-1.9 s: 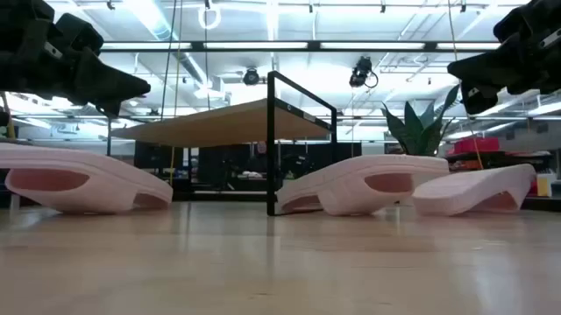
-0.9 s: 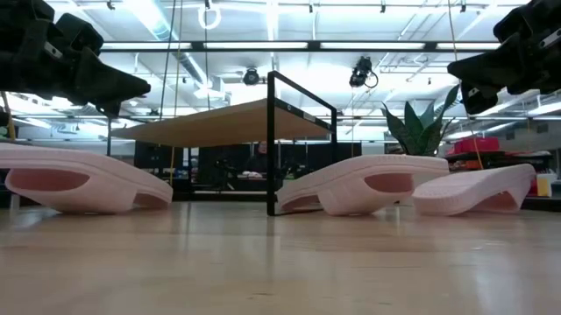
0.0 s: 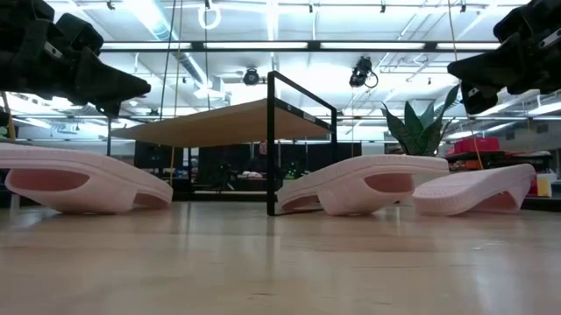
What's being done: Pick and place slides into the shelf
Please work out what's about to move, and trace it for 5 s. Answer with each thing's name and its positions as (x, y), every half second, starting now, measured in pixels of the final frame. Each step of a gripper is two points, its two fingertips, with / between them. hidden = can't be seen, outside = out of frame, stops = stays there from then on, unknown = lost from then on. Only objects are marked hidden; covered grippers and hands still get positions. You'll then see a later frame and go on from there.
robot's left gripper: (150, 91)/(147, 87) (150, 91)/(147, 87) (151, 91)/(148, 88) (153, 88)/(151, 86) (156, 72)/(155, 68) (163, 38)/(162, 33) outside (191, 0)/outside outside outside outside
robot's right gripper: (449, 68)/(448, 69) (449, 68)/(448, 69) (448, 68)/(447, 69) (448, 69)/(447, 71) (448, 69)/(447, 71) (477, 50)/(475, 52) outside outside outside outside outside

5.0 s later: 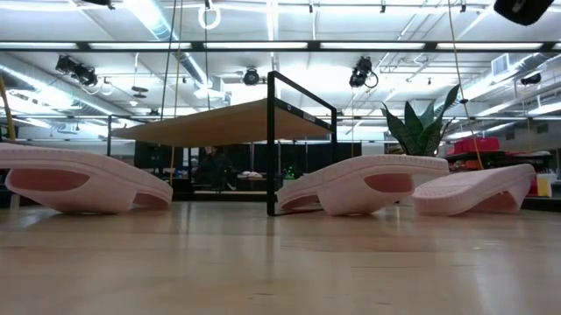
pink slide sandal: (362, 184) (362, 184) (362, 184) (362, 184) (362, 184) (356, 182) (340, 179) hidden hidden hidden hidden
robot's left gripper: outside outside (100, 12)/outside (93, 17)/outside (91, 36)/(94, 11) (66, 32)/(61, 6) (60, 30)/(53, 5) (55, 29)/(46, 3) (61, 29)/(53, 4) (90, 18)/outside outside
robot's right gripper: outside (500, 26)/(498, 43) (514, 6)/(475, 42) (500, 75)/(453, 78) (478, 149)/(431, 120) (440, 196)/(406, 154) (389, 172)/(382, 150) (438, 134)/(435, 131) outside outside outside

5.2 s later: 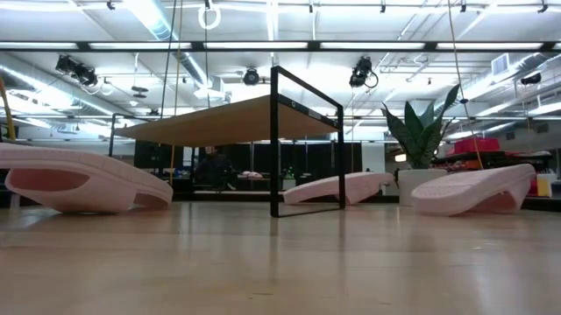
pink slide sandal: hidden hidden hidden hidden hidden hidden hidden hidden hidden (214, 24) (199, 61)
robot's left gripper: outside outside outside outside outside outside outside outside outside (172, 9)/(176, 2) (159, 55)/(164, 49)

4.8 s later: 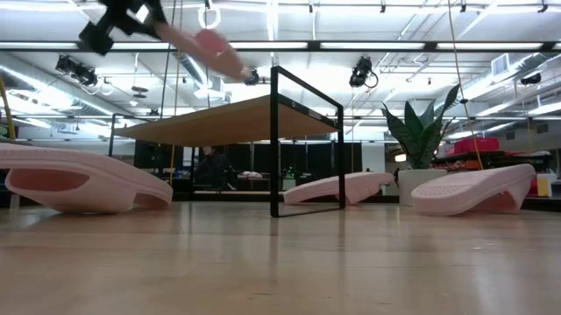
pink slide sandal: (205, 51) (190, 75) (176, 95) (169, 99) (178, 88) (200, 69) (222, 59) (230, 79) (213, 96) (197, 101) (181, 105)
robot's left gripper: (164, 41)/(169, 34) (153, 70)/(158, 64) (146, 95)/(151, 89) (144, 100)/(150, 94) (146, 87)/(151, 81) (160, 59)/(166, 54) (206, 20)/(212, 15) (205, 75)/(208, 69) (175, 89)/(179, 83) (158, 86)/(162, 80) (154, 98)/(159, 93)

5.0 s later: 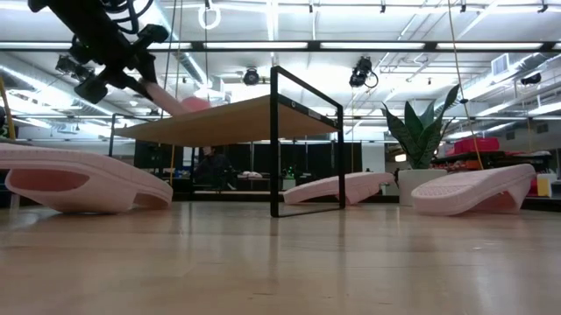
pink slide sandal: (181, 105) (179, 106) (176, 106) (175, 106) (180, 103) (184, 100) (184, 100) (180, 105) (178, 109) (173, 113) (169, 112)
robot's left gripper: (154, 98)/(159, 93) (155, 103)/(160, 97) (155, 105)/(162, 98) (156, 106)/(170, 91) (150, 106)/(158, 99) (153, 101)/(159, 96) (150, 97)/(155, 91) (154, 93)/(158, 88) (149, 112)/(154, 107) (142, 117)/(154, 105) (131, 112)/(144, 101)

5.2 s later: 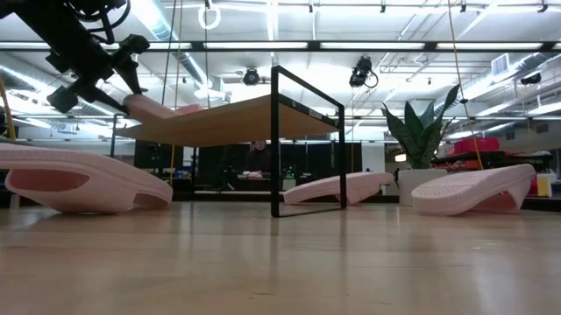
robot's left gripper: (131, 113)/(145, 100) (127, 117)/(145, 100) (134, 116)/(150, 99) (147, 121)/(163, 103) (152, 118)/(169, 97) (138, 120)/(158, 99) (131, 111)/(150, 89) (120, 114)/(140, 93) (132, 119)/(152, 99) (133, 111)/(150, 90) (143, 97)/(161, 72)

